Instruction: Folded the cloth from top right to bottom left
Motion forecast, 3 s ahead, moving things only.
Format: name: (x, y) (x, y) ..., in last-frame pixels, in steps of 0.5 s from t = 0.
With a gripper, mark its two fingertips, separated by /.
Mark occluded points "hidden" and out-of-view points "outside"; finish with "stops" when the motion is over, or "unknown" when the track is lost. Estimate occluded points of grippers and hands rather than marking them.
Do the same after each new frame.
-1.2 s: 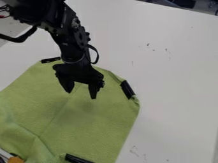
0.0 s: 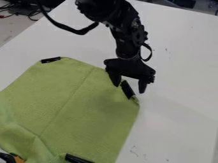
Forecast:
green cloth with black tape: (65, 114) (66, 112) (66, 110) (71, 107) (75, 104) (69, 105) (66, 110)
black robot gripper: (117, 86)/(141, 93) (120, 83)/(139, 89) (123, 80)/(133, 83) (130, 74)/(134, 74) (124, 63)/(127, 63) (95, 56)/(99, 55) (71, 64)/(75, 64)

